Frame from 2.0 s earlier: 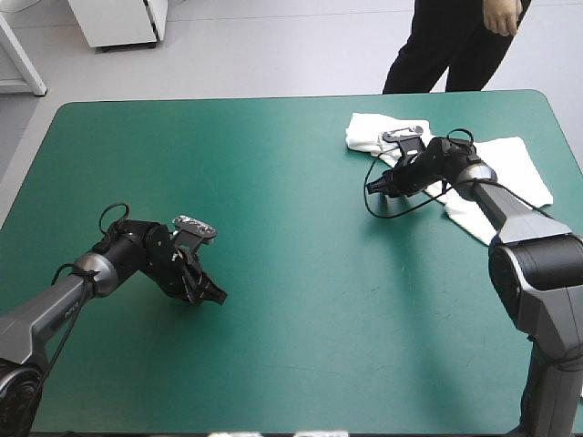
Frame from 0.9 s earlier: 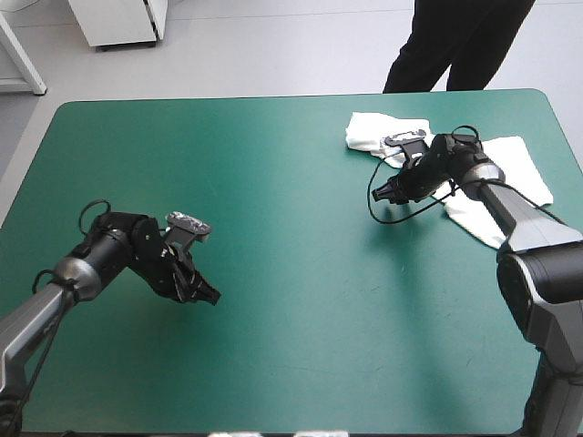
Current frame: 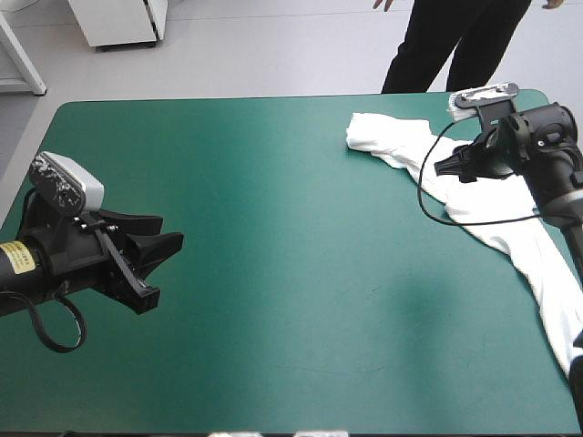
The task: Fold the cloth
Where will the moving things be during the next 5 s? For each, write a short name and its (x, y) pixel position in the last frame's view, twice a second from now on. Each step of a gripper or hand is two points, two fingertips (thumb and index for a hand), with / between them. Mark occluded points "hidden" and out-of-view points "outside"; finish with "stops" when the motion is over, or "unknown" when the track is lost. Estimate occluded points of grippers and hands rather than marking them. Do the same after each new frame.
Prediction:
white t-shirt: (487, 209) (487, 209) (484, 209) (409, 231) (334, 252) (299, 265) (294, 269) stops
left gripper: (162, 221)/(182, 239) (163, 216)/(194, 241) (170, 197)/(202, 217) (155, 192)/(189, 211) (140, 187)/(175, 205) (115, 174)/(155, 191) (107, 168)/(145, 182) (125, 176)/(154, 183) (151, 177)/(174, 183) (167, 194)/(189, 201) (176, 209)/(190, 214)
right gripper: (463, 179)/(487, 177) (470, 183)/(496, 182) (474, 180)/(482, 180) (385, 221)/(392, 220) (296, 262)/(302, 261) (260, 278)/(274, 272) (294, 254)/(315, 255) (373, 201)/(392, 226) (457, 249)/(473, 281) (467, 272)/(483, 304) (466, 270)/(482, 301)
human hand on the left: (385, 11)/(374, 8) outside (452, 8)/(436, 26) outside outside outside outside (322, 1)/(319, 7) (326, 3)/(320, 2) outside outside
human hand on the right: (543, 6)/(552, 7) (550, 6)/(547, 16) (551, 1)/(547, 6) (556, 2)/(552, 9) (560, 3)/(557, 11) (550, 9)/(547, 20) (539, 14)/(537, 26) outside outside outside outside

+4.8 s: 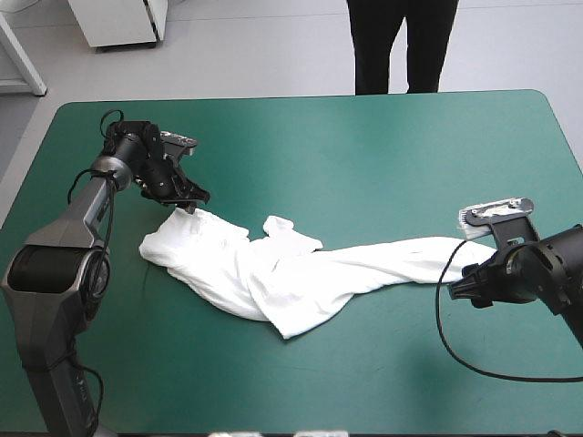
white t-shirt: (294, 269) (294, 269) (294, 269) (294, 269) (294, 267) (292, 261) (298, 257) (304, 253) (308, 255) (313, 260) (313, 263)
left gripper: (170, 204)/(191, 212) (184, 215)/(189, 217) (185, 215)/(189, 217) (185, 216)/(190, 217) (181, 207)/(186, 209) (169, 181)/(174, 183) outside outside outside (125, 158)/(132, 163) (146, 163)/(158, 166)
right gripper: (466, 272)/(483, 304) (465, 267)/(480, 297) (468, 266)/(483, 285) (470, 265)/(486, 272) (469, 253)/(484, 253) (465, 220)/(471, 222) (515, 166)/(520, 171) (568, 112)/(571, 120) (538, 104)/(541, 112) (484, 110)/(488, 117) (454, 130)/(461, 134)

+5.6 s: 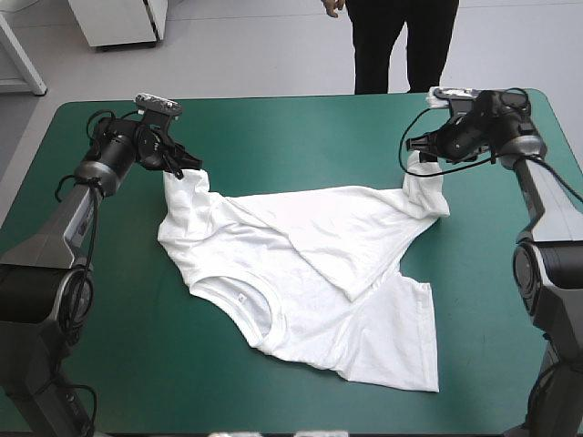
white t-shirt: (313, 268) (313, 268) (313, 268) (313, 268) (313, 268) (313, 268) (313, 268) (313, 267) (312, 263) (288, 220) (275, 202)
left gripper: (178, 169)/(197, 170) (149, 150)/(175, 153) (151, 211)/(173, 218) (162, 233)/(180, 241) (175, 239)/(182, 242) (178, 240)/(182, 242) (178, 240)/(182, 242) (178, 238)/(183, 240) (181, 225)/(186, 227) (143, 148)/(150, 153) (119, 100)/(127, 107)
right gripper: (423, 159)/(435, 159) (448, 148)/(466, 153) (441, 255)/(457, 285) (438, 298)/(455, 332) (432, 307)/(448, 337) (416, 309)/(428, 335) (416, 321)/(425, 340) (411, 337)/(416, 339) (388, 323)/(394, 325) (408, 202)/(414, 206) (427, 129)/(433, 135)
human hand on the left: (341, 9)/(335, 17) (327, 1)/(323, 7) (326, 2)/(321, 3) outside outside outside outside outside outside outside outside

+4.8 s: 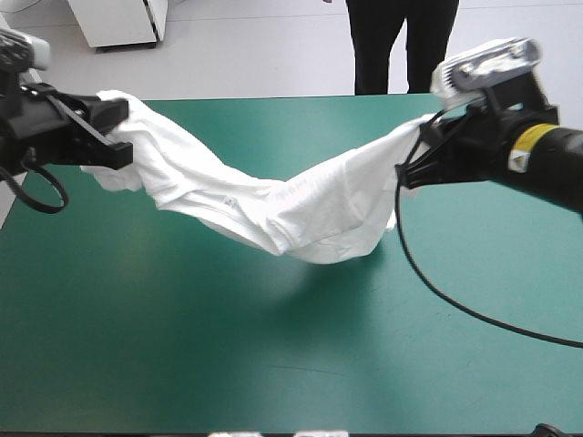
white t-shirt: (273, 193) (277, 213) (280, 234) (283, 254) (290, 253) (296, 263) stops
left gripper: (119, 101)/(128, 108) (118, 99)/(126, 106) (116, 96)/(124, 103) (115, 94)/(123, 100) (167, 106)/(174, 109) (198, 128)/(204, 131) (198, 138)/(215, 141) (186, 125)/(208, 135) (169, 171)/(192, 183) (151, 272)/(176, 276) (156, 345)/(177, 353)
right gripper: (422, 127)/(428, 134) (433, 130)/(439, 137) (444, 133)/(449, 140) (454, 135)/(459, 143) (416, 133)/(421, 138) (403, 149)/(409, 151) (400, 152)/(415, 153) (423, 122)/(435, 137) (434, 139)/(445, 168) (429, 207)/(445, 239) (433, 257)/(450, 291)
human hand on the right: outside outside outside outside outside outside (476, 7)/(473, 19) (483, 26)/(484, 37) outside outside outside

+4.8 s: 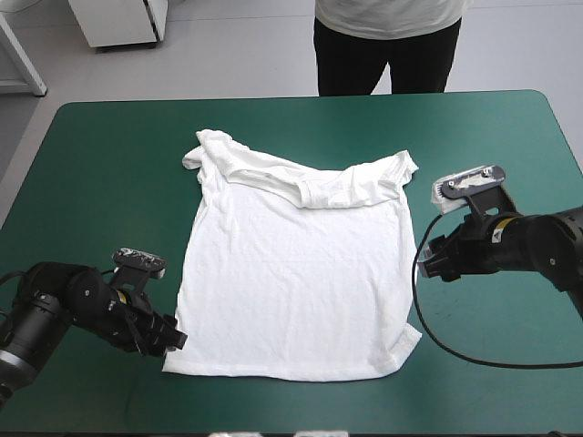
white t-shirt: (296, 265) (296, 265) (296, 265) (296, 265) (296, 263) (296, 250) (298, 235) (297, 237) (292, 189) (302, 124) (301, 79)
left gripper: (152, 326)/(174, 337) (159, 357)/(178, 363) (164, 358)/(175, 362) (167, 358)/(171, 360) (171, 352)/(176, 354) (183, 308)/(189, 311) (160, 206)/(168, 212) (104, 115)/(113, 125) (73, 38)/(83, 50) outside outside
right gripper: (432, 244)/(449, 278) (433, 291)/(452, 322) (422, 332)/(443, 359) (401, 340)/(419, 360) (405, 335)/(411, 338) (405, 292)/(411, 296) (428, 193)/(434, 200) (490, 113)/(487, 124) (533, 55)/(527, 68) outside outside
human hand on the right: outside outside outside (509, 66)/(521, 78) (577, 89)/(581, 101) outside outside outside outside outside outside

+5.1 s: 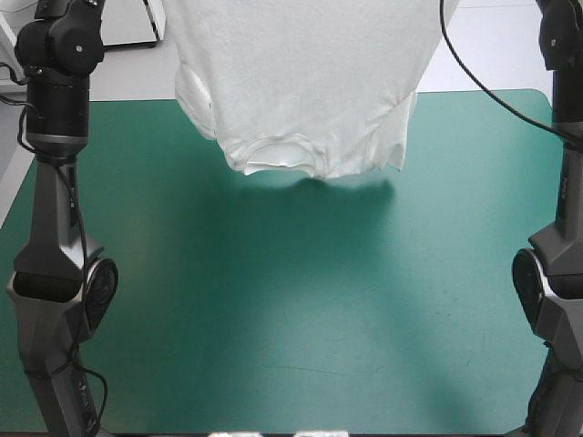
white t-shirt: (301, 66) (319, 73) (319, 118) (322, 191) (325, 255) (323, 282) (325, 289) stops
left gripper: outside (200, 3)/(205, 5) (199, 59)/(205, 64) (194, 209)/(199, 212) (187, 339)/(193, 342) (175, 390)/(182, 393) (163, 380)/(189, 387) (164, 319)/(189, 325) (179, 237)/(203, 241) (188, 235)/(210, 241) (202, 241)/(224, 248)
right gripper: outside outside (444, 76)/(449, 82) (449, 218)/(455, 222) (455, 341)/(462, 344) (462, 388)/(469, 391) (455, 388)/(476, 396) (465, 311)/(478, 344) (455, 217)/(466, 248) (437, 188)/(447, 217) (424, 187)/(433, 210)
human hand on the left: outside outside outside outside outside outside outside outside (524, 22)/(515, 24) (551, 31)/(540, 27) outside

